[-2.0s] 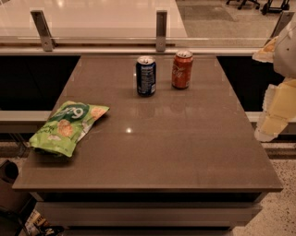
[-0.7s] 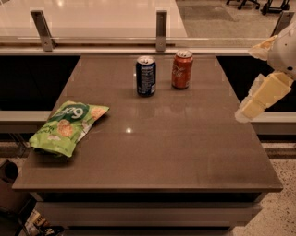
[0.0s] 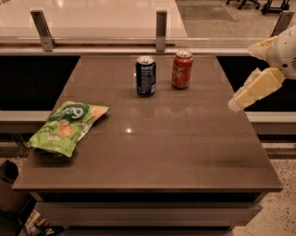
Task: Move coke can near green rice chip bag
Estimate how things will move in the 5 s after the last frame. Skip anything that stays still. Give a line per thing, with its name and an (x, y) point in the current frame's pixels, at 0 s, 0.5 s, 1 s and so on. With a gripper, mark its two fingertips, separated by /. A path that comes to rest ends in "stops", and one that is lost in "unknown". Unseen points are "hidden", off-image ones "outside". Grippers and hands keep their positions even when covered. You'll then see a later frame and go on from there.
red coke can: (182, 70) (182, 70) (182, 70) (182, 70) (182, 70) (182, 70) (182, 70) (182, 70) (182, 70) (175, 71) (172, 72)
white gripper with yellow fingers: (232, 106)/(249, 49) (217, 96)/(239, 46) (203, 90)/(230, 44) (201, 89)/(230, 44) (194, 88)/(224, 48) (185, 86)/(216, 55) (176, 86)/(208, 59) (167, 83)/(198, 59) (161, 80)/(190, 58) (163, 75)/(179, 61) (163, 73)/(175, 62)

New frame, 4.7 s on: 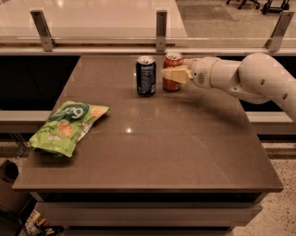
red coke can: (173, 72) (172, 72) (171, 72) (174, 70) (185, 62) (184, 61) (175, 63) (163, 66) (153, 71) (144, 78) (135, 89)
white gripper with yellow fingers: (164, 73)/(176, 62) (163, 73)/(175, 62) (163, 72)/(174, 62) (165, 70)/(177, 60) (176, 62)/(188, 52) (176, 61)/(187, 50) (167, 64)/(179, 51) (154, 69)/(166, 52) (144, 75)/(156, 55) (134, 82)/(147, 63) (125, 93)/(138, 75)

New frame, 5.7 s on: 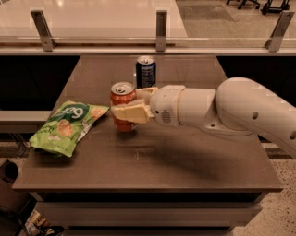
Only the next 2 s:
red coke can: (124, 107) (112, 113) (108, 115) stops
white gripper with yellow fingers: (113, 111)/(127, 94) (101, 118)/(115, 99) (97, 119)/(111, 101) stops

